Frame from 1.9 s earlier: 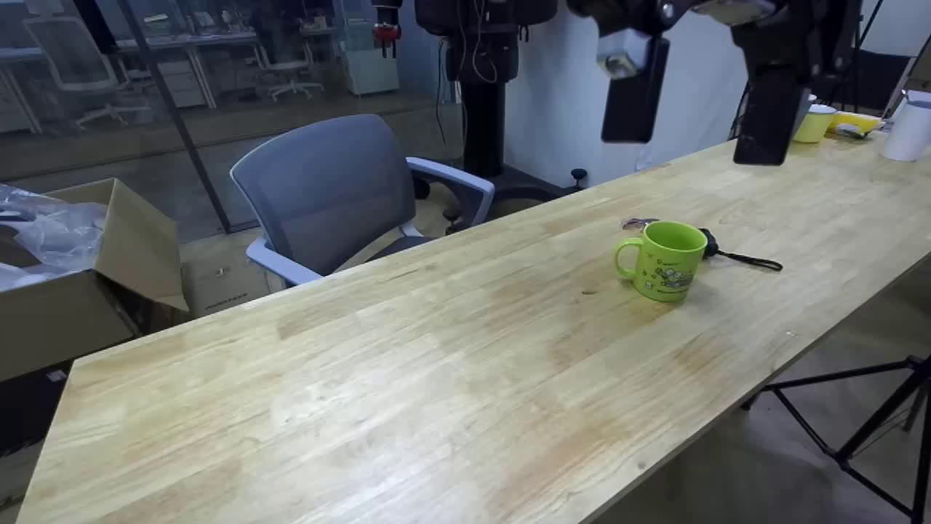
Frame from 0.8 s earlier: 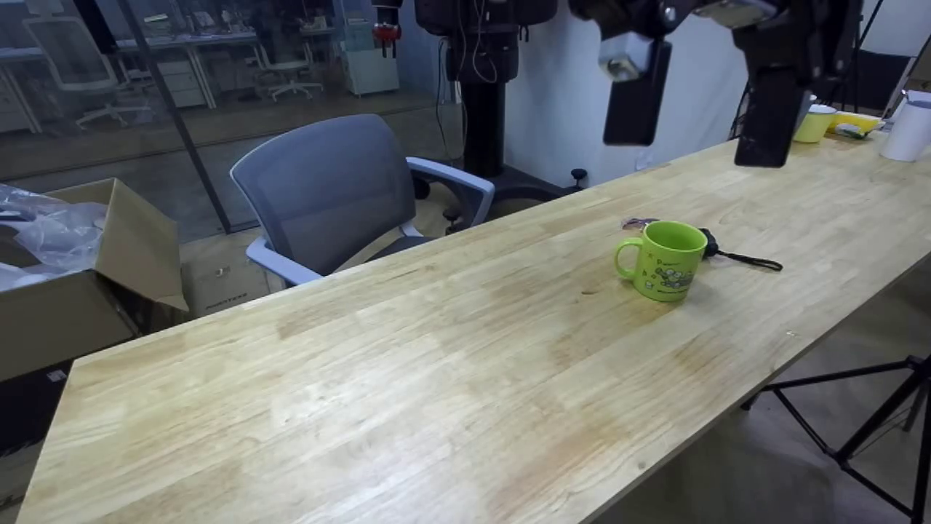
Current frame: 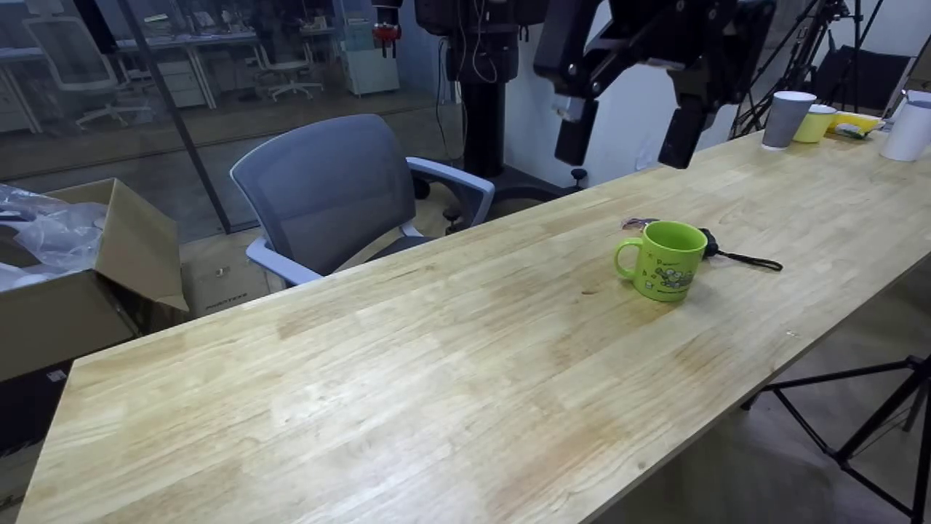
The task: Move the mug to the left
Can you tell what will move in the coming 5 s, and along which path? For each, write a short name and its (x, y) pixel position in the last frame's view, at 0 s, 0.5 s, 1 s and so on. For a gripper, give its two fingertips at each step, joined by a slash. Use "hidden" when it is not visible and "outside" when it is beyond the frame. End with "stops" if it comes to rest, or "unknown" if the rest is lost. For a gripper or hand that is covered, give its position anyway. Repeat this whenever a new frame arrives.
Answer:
gripper: (668, 161)/(573, 158) (662, 153)/(577, 157) (688, 158)/(609, 162) (711, 159)/(635, 161) (725, 155)/(652, 154) (707, 148)/(639, 146) (686, 148)/(622, 147) (680, 164)/(617, 163) (679, 162)/(617, 161) (681, 181)/(619, 181) (687, 212)/(626, 213)

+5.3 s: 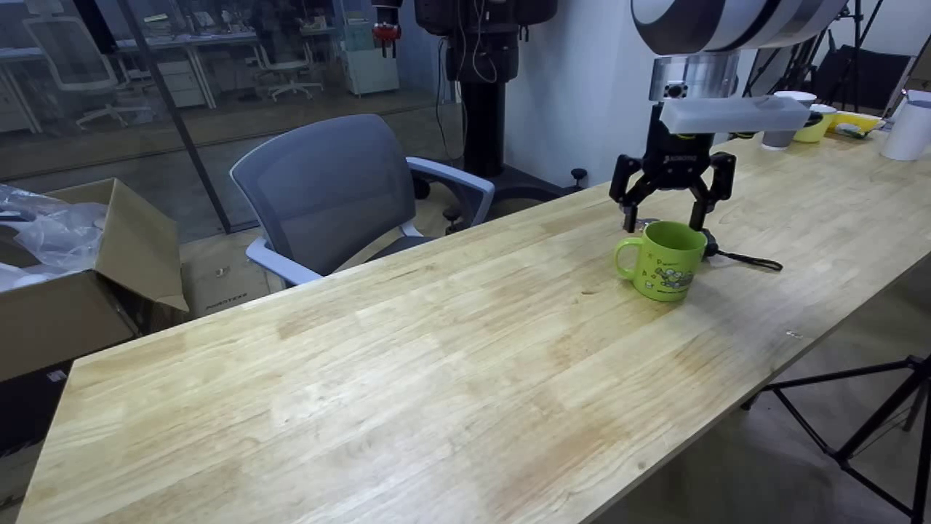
green printed mug: (663, 262) (663, 262) (665, 263) (669, 262) (674, 258) (671, 252) (642, 243) (621, 255) (601, 267) (581, 279) (574, 286)
gripper: (693, 229)/(632, 231) (691, 241)/(633, 244) (683, 242)/(629, 245) (662, 244)/(636, 246) (665, 245)/(658, 246) (659, 238)/(653, 238) (634, 224)/(627, 225) (617, 236)/(610, 237) (592, 251)/(585, 253) (572, 264)/(565, 266) (559, 277)/(552, 279)

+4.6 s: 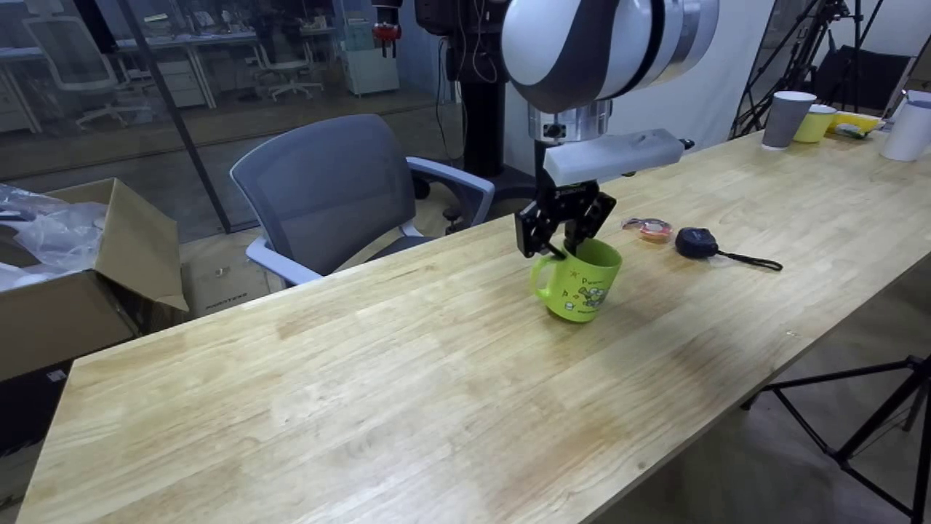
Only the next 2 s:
green printed mug: (577, 281) (573, 288) (568, 294) stops
gripper: (568, 267)/(562, 268) (557, 279)/(550, 282) (552, 291)/(545, 293) (552, 291)/(543, 294) (581, 277)/(543, 292)

